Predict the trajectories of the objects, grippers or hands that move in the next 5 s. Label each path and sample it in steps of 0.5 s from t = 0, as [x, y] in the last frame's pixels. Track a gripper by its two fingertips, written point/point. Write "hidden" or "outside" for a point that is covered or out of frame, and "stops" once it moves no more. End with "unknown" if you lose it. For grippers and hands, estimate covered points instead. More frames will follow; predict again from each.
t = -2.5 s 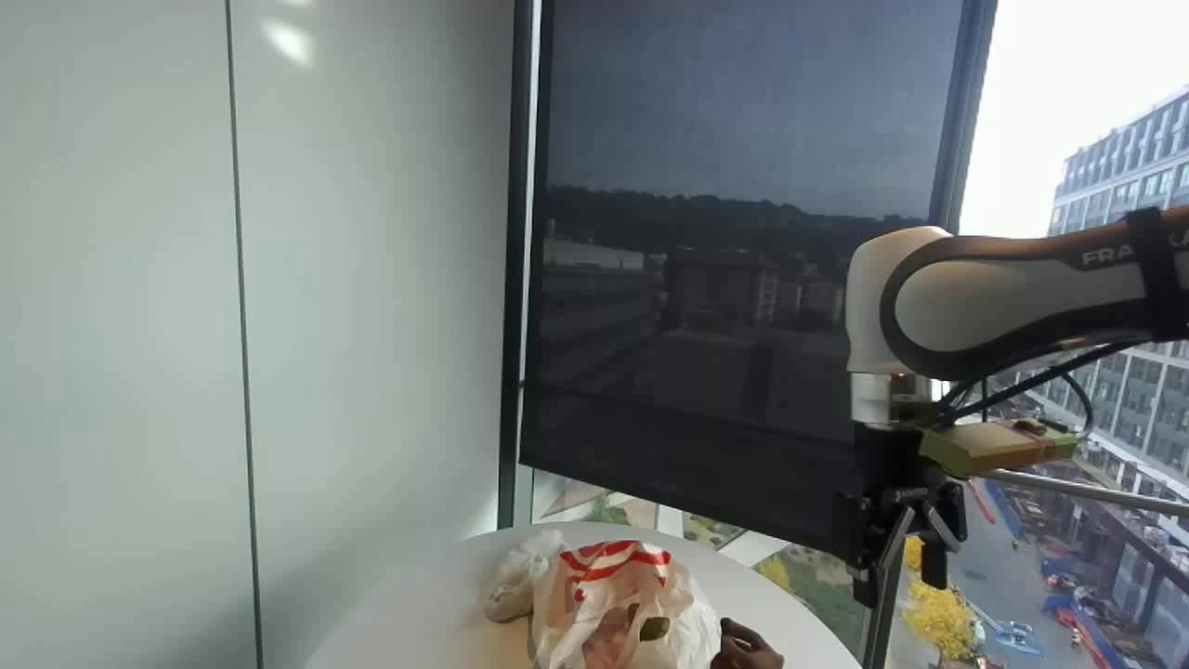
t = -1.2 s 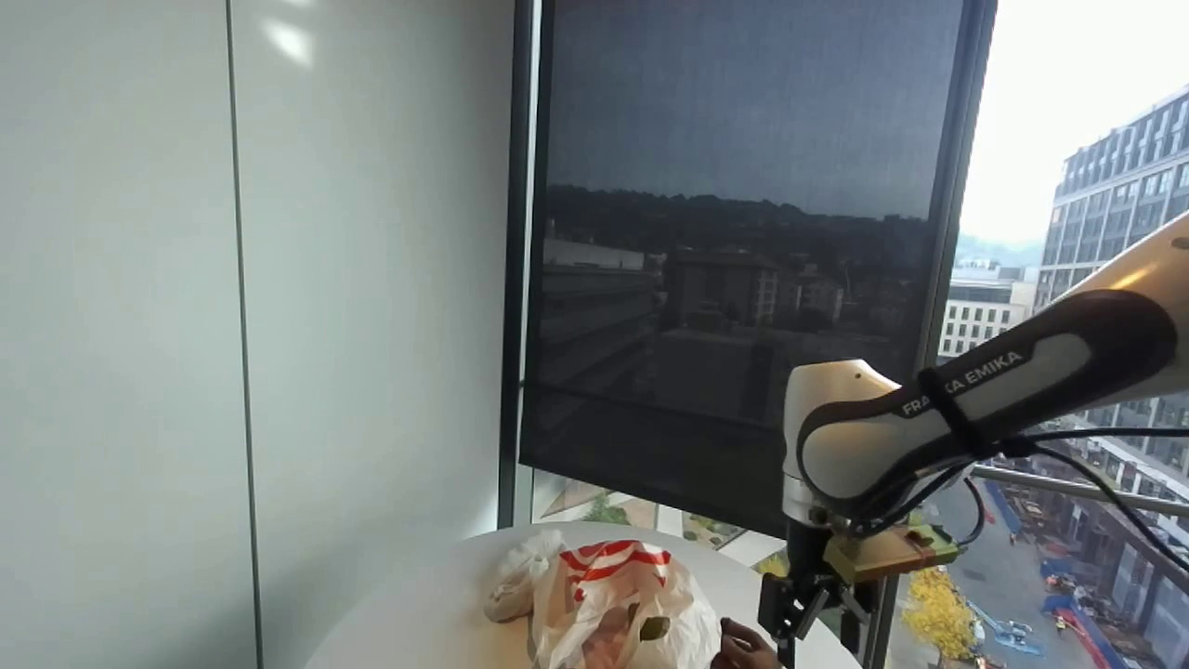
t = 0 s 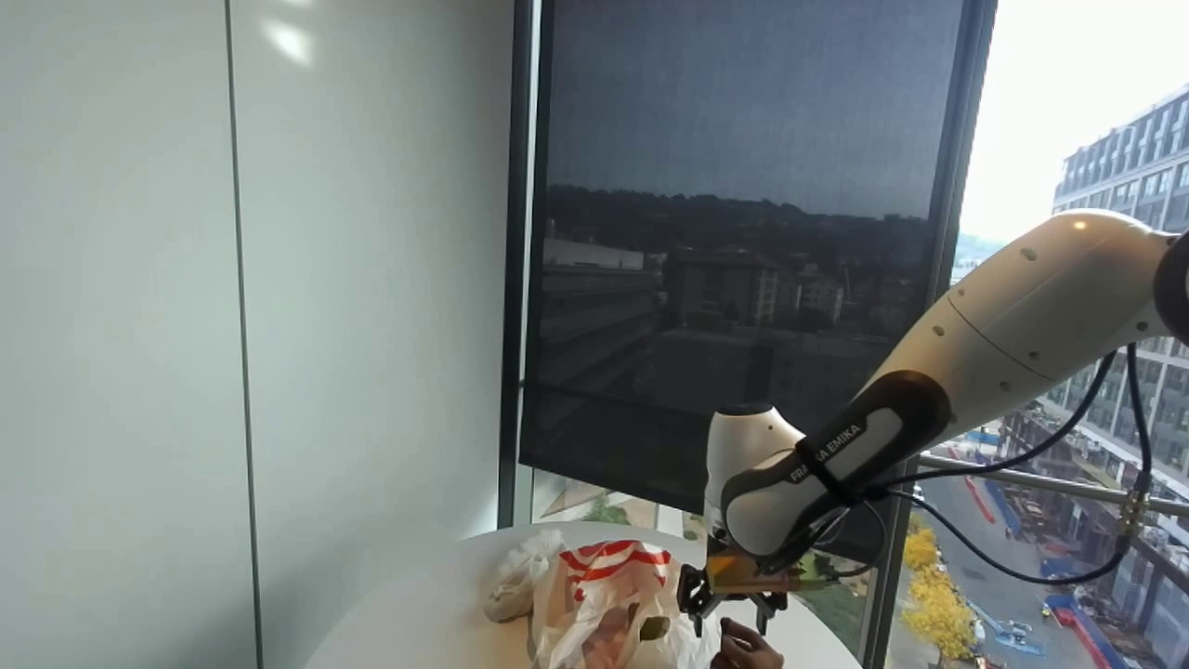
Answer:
white plastic bag with red logo: [622, 610] [622, 610] [622, 610] [622, 610] [623, 612] [629, 613] [648, 615] [663, 617] stops
brown plush toy: [747, 650] [747, 650] [747, 650] [747, 650] [747, 651] [751, 653] [761, 660] [769, 665] [769, 662] [769, 662] hidden
gripper: [758, 629]/[701, 631] [733, 631]/[676, 629] [700, 624]/[645, 616] [698, 627]/[646, 621] [694, 639]/[656, 635] [710, 647]/[701, 647] [774, 635]/[769, 636] [802, 626]/[782, 633] [780, 593]/[734, 602] [736, 603]/[683, 606] outside

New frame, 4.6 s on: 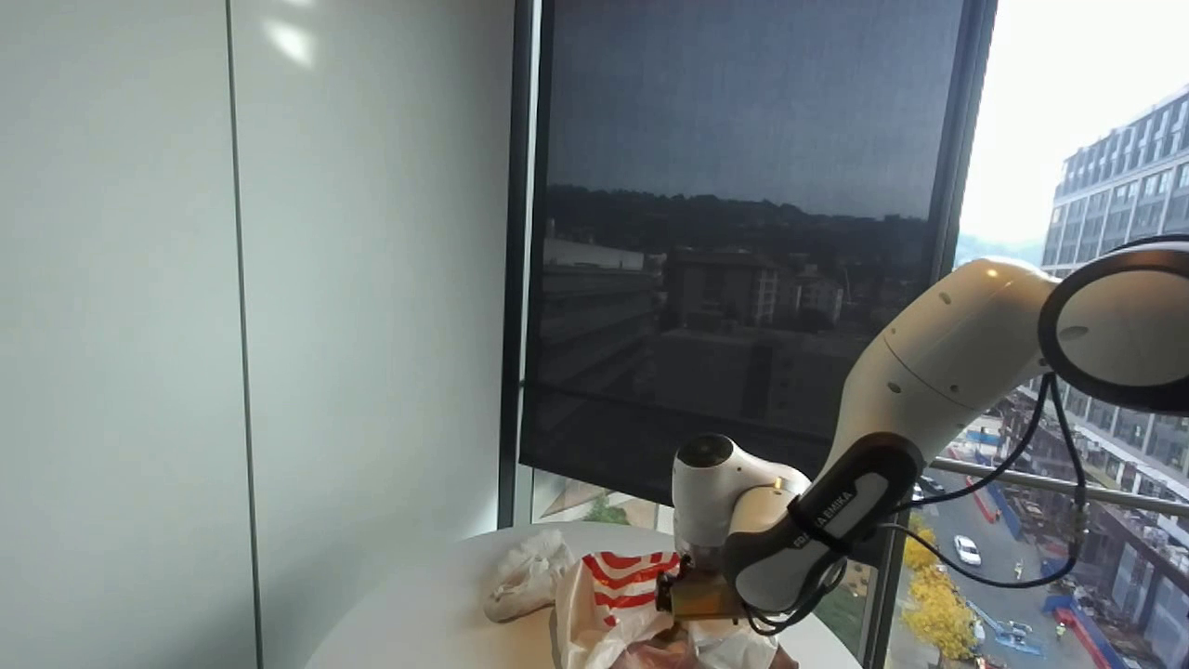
gripper: [732, 616]/[678, 619] outside outside outside outside outside outside [683, 655]/outside [695, 623]/[664, 646] [684, 639]/[653, 662] [689, 635]/[658, 655]

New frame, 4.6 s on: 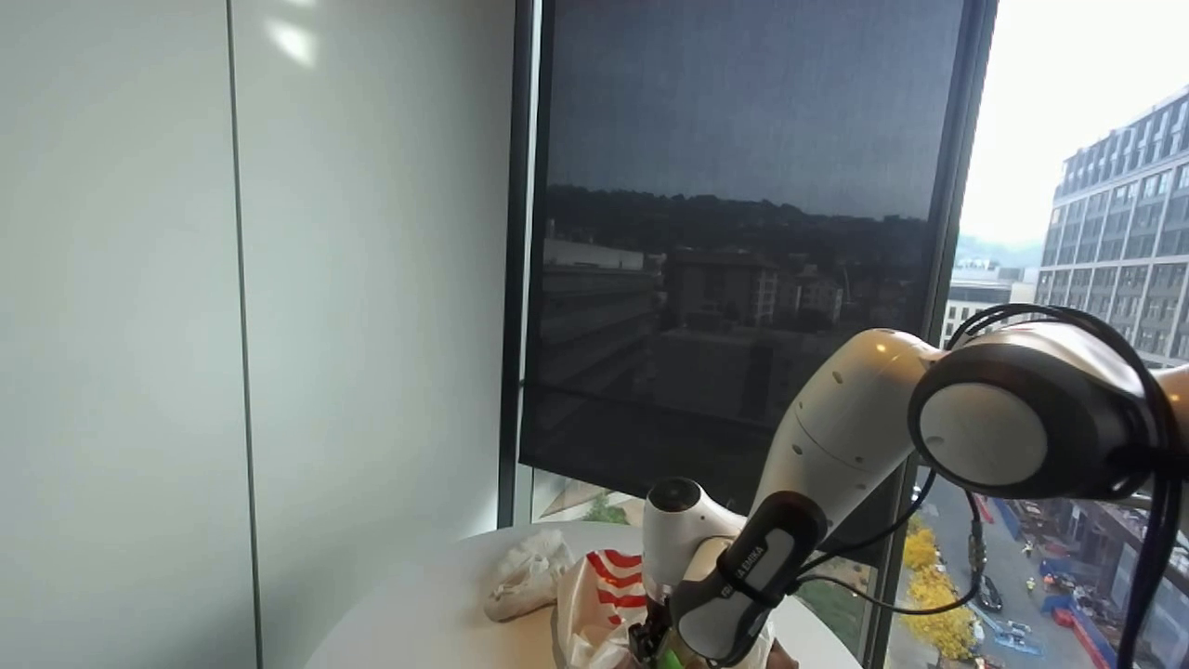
green apple: [672, 665] [671, 653] [669, 641] [668, 633] stops
gripper: [683, 640]/[652, 663] [691, 633]/[660, 653] [692, 620]/[661, 638] [682, 617]/[649, 633] [689, 608]/[646, 621] [685, 610]/[639, 619] [739, 656]/outside outside outside outside outside

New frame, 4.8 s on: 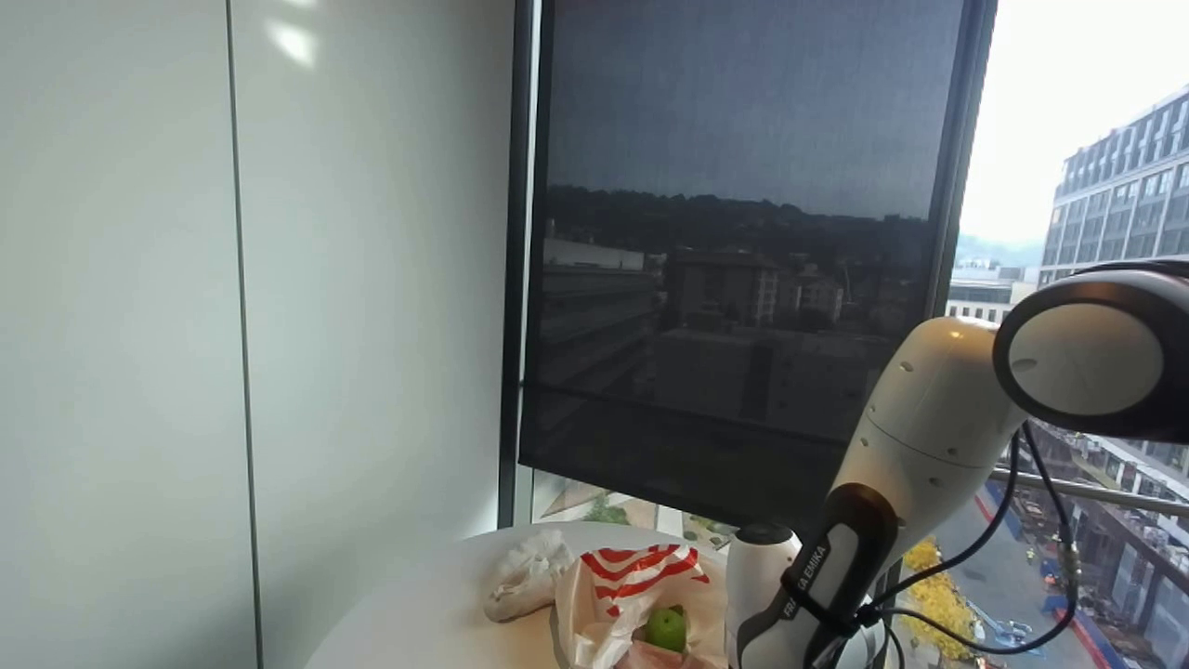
orange fruit: hidden hidden hidden hidden [680, 645] [670, 654] [649, 648] [640, 648] stops
gripper: outside outside outside [739, 662]/outside [700, 637]/[663, 649] [689, 652]/[653, 661] [664, 642]/[629, 649] [662, 651]/[627, 655] [656, 647]/[622, 651] [661, 641]/[617, 647] [666, 628]/[620, 634]

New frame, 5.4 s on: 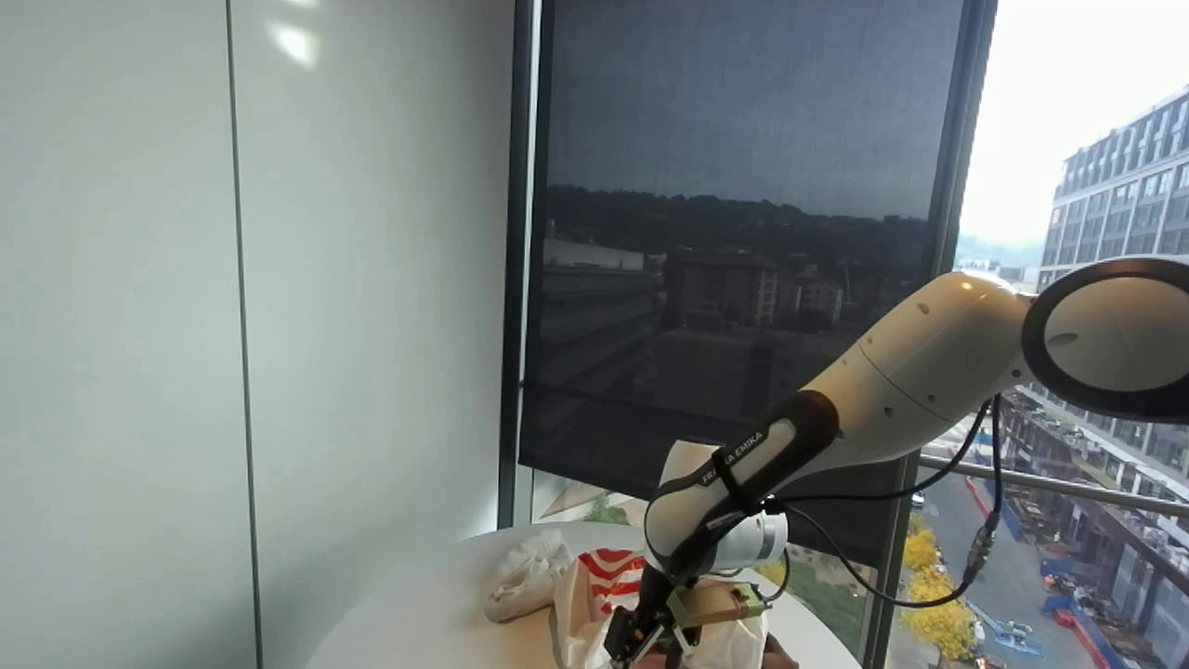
red toy fruit with dark leaves: hidden hidden hidden hidden hidden hidden hidden hidden [611, 660] [637, 639] [640, 643]
gripper: [669, 667]/outside outside outside outside outside outside outside outside [609, 653]/[603, 657] [644, 619]/[637, 622] [668, 634]/[662, 639]

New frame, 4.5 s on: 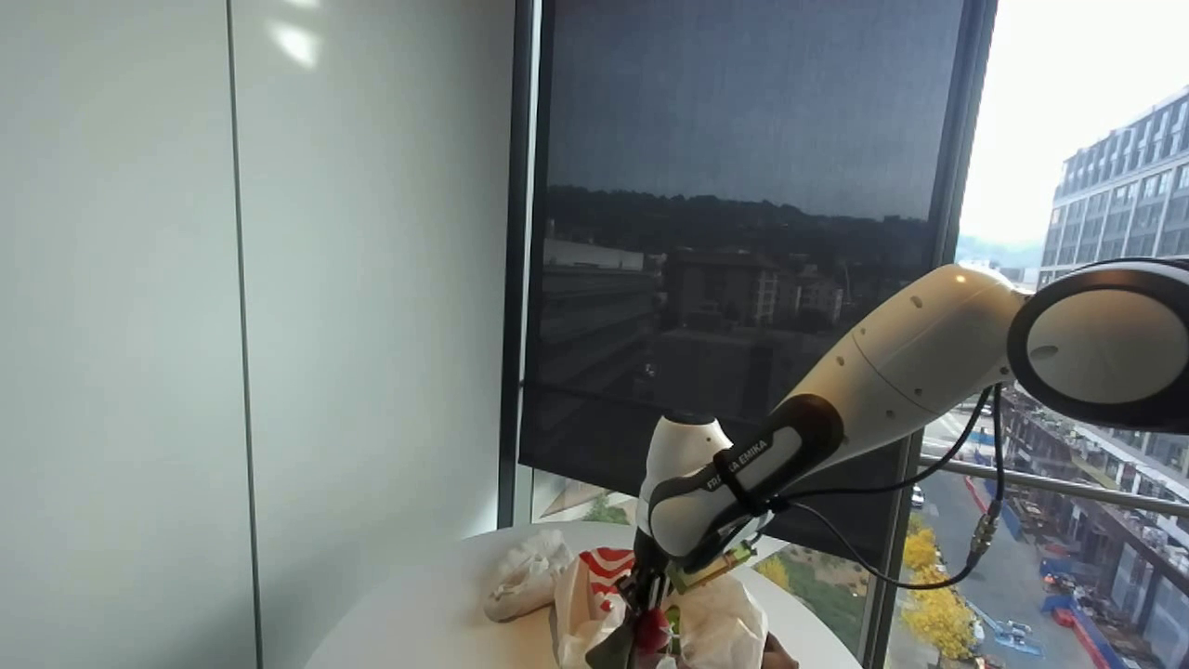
gripper: [646, 618]/[640, 622] [669, 636]/[662, 641] [652, 654]/[645, 659] [649, 631]/[642, 635] [634, 646]/[627, 647] [638, 615]/[631, 616] [652, 595]/[639, 598] [643, 609]/[605, 617] [637, 620]/[591, 633] outside outside

